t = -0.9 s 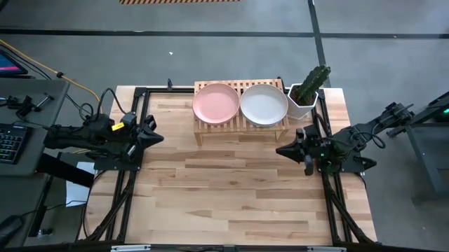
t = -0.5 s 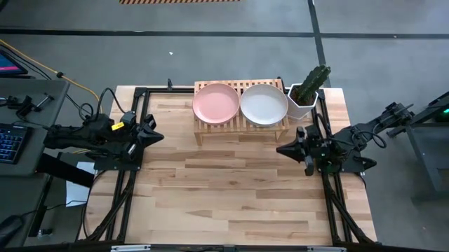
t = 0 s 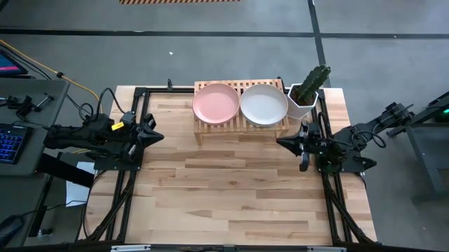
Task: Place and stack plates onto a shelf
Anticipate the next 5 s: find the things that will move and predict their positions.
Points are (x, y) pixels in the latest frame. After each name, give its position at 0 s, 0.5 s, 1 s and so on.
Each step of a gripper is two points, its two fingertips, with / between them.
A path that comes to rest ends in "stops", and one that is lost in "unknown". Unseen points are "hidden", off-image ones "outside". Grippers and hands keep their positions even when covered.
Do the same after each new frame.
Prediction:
robot's left gripper: (164, 137)/(164, 137) (165, 131)/(165, 131) (166, 141)/(166, 141) (167, 152)/(167, 152) (173, 151)/(173, 151) stops

